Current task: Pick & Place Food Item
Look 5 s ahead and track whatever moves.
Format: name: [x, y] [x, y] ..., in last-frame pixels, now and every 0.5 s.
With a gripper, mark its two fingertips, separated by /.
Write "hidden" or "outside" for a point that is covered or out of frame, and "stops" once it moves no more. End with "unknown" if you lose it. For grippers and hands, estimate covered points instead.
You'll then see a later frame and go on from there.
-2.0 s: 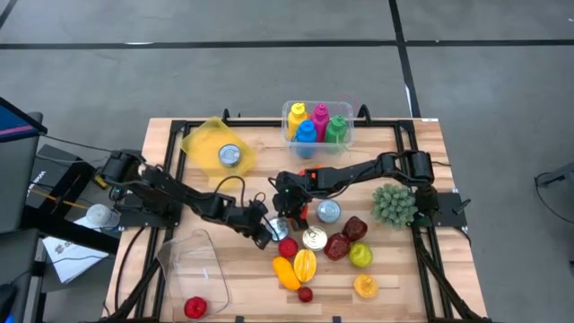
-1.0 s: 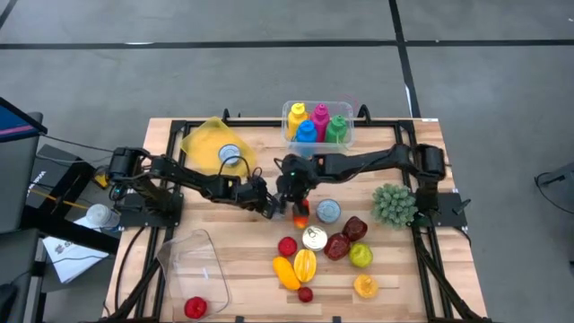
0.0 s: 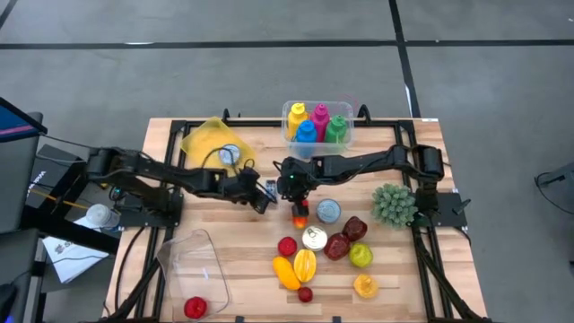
blue tin can: [270, 191] [269, 192] [271, 192] [270, 194] [269, 196] [270, 196] [272, 195] [273, 193] [247, 148] [223, 142] [222, 140]
robot's left gripper: [263, 195]/[266, 197] [262, 182]/[271, 187] [267, 179]/[277, 183] [269, 183]/[279, 188] [270, 178]/[278, 186] [280, 185]/[276, 199] [281, 194]/[273, 207] [276, 191]/[272, 200] [254, 141]/[258, 146] [213, 134]/[219, 135] [217, 131]/[220, 129]
robot's right gripper: [283, 198]/[283, 198] [295, 180]/[295, 180] [303, 177]/[303, 177] [309, 181]/[309, 181] [312, 181]/[312, 181] [323, 176]/[323, 176] [323, 177]/[323, 177] [323, 177]/[323, 177] [322, 177]/[322, 177] stops

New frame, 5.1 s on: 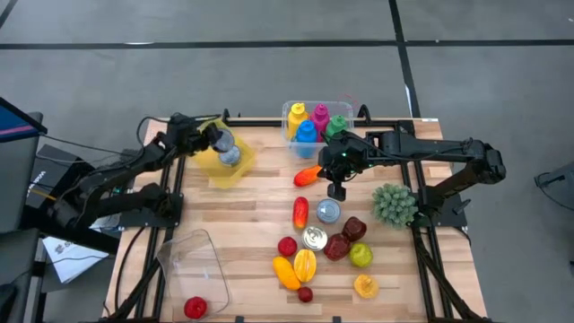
blue tin can: [222, 140] [229, 149] [231, 151] [229, 152] [228, 152] hidden hidden hidden [228, 152] stops
red-orange mango: [300, 213] [300, 213] [300, 213] [300, 213] [300, 213] [300, 213] [300, 213] [300, 213] [297, 212] [278, 208] [271, 206]
robot's left gripper: [219, 136]/[223, 133] [226, 144]/[230, 141] [226, 146]/[233, 143] [225, 135]/[234, 133] [230, 130]/[236, 130] [244, 143]/[247, 150] [283, 173]/[284, 181] [303, 186]/[306, 202] [304, 191]/[310, 203] [292, 198]/[298, 208] [274, 182]/[279, 189]
robot's right gripper: [318, 175]/[318, 175] [316, 175]/[316, 175] [316, 175]/[316, 175] [316, 175]/[316, 175] [317, 176]/[317, 176] [333, 182]/[334, 181] [341, 195]/[344, 184] [359, 199]/[364, 187] [365, 199]/[371, 187] stops

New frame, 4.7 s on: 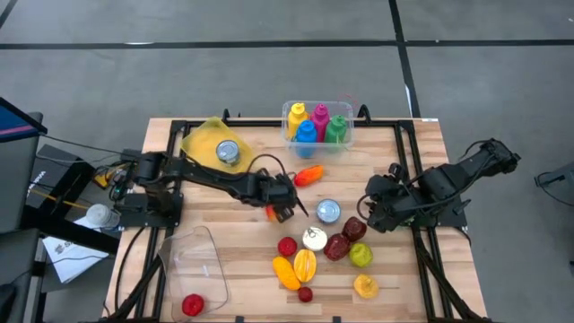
red-orange mango: [271, 206] [272, 206] [273, 206] [273, 205] [273, 204] [270, 198] [242, 197] [189, 233] [192, 258] stops
robot's left gripper: [279, 189]/[284, 198] [274, 172]/[279, 178] [283, 182]/[278, 196] [279, 197]/[268, 212] [281, 202]/[270, 215] [280, 196]/[275, 207] [258, 182]/[262, 193] [201, 225]/[203, 235] [202, 244]/[205, 259] [196, 252]/[201, 265] [194, 246]/[198, 260]
robot's right gripper: [365, 202]/[370, 190] [364, 198]/[371, 186] [361, 199]/[367, 187] [356, 198]/[363, 186] [356, 195]/[363, 184] [356, 195]/[363, 184] [352, 191]/[359, 180] [344, 183]/[351, 172] stops

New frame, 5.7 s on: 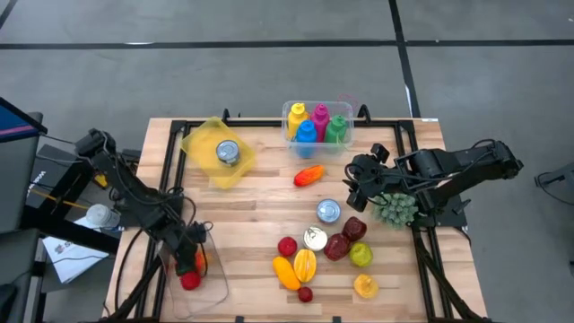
red-orange mango: [309, 176] [309, 176] [309, 176] hidden hidden [304, 156] [302, 160] [297, 165] [293, 165] [291, 165] [270, 179]
round red fruit: [190, 279] [205, 287] [201, 288] [211, 285] [204, 294] [206, 290] [209, 291] [206, 291] stops
robot's left gripper: [188, 252]/[192, 268] [186, 259]/[188, 270] [218, 221]/[217, 229] [223, 210]/[223, 220] [224, 200]/[227, 209] [236, 179]/[243, 191] [276, 165]/[280, 181] [286, 163]/[289, 181] [298, 163]/[300, 181] [297, 164]/[299, 176] [282, 167]/[284, 179]
robot's right gripper: [343, 180]/[349, 168] [333, 177]/[338, 164] [312, 187]/[310, 167] [315, 184]/[313, 168] [305, 189]/[305, 178] [296, 165]/[297, 150] [295, 166]/[295, 151] [292, 171]/[292, 155] [284, 175]/[284, 160] [285, 175]/[285, 159] [315, 164]/[313, 143]

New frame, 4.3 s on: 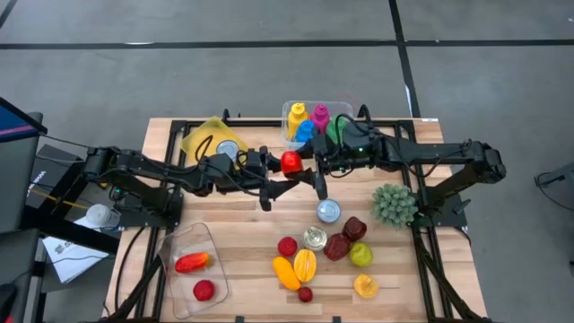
red-orange mango: [291, 165] [290, 166] [241, 197] [209, 247] [200, 262] [198, 269] [196, 274] stops
robot's left gripper: [297, 163]/[299, 179] [294, 164]/[296, 177] [238, 203]/[241, 212] [197, 254]/[201, 264] [180, 277]/[186, 287] [180, 282]/[188, 292] [179, 282]/[188, 293] [177, 278]/[187, 292] [184, 272]/[194, 280] [227, 213]/[229, 219] [235, 193]/[237, 200]
robot's right gripper: [285, 175]/[285, 159] [296, 172]/[294, 153] [334, 157]/[333, 136] [331, 163]/[332, 142] [328, 168]/[329, 148] [329, 169]/[330, 149] [329, 169]/[330, 149] [329, 169]/[330, 149] [335, 174]/[337, 156] [345, 176]/[353, 161] [336, 194]/[343, 181]

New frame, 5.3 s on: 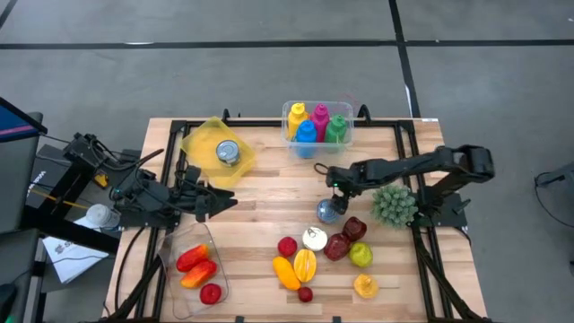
blue tin can: [328, 211] [326, 213] [325, 213] [323, 211] [316, 204] [309, 197] [304, 193] [295, 188] [290, 185] stops
robot's left gripper: [235, 193]/[237, 200] [235, 193]/[237, 200] [235, 193]/[237, 201] [234, 193]/[237, 201] [235, 184]/[240, 192] [242, 175]/[251, 184] [269, 186]/[278, 196] [276, 178]/[285, 187] stops
robot's right gripper: [334, 199]/[342, 186] [324, 195]/[331, 183] [326, 206]/[332, 193] [329, 205]/[329, 204] [323, 191]/[323, 191] [314, 185]/[314, 185] [310, 183]/[310, 183] [300, 175]/[300, 175] [297, 174]/[297, 174] stops

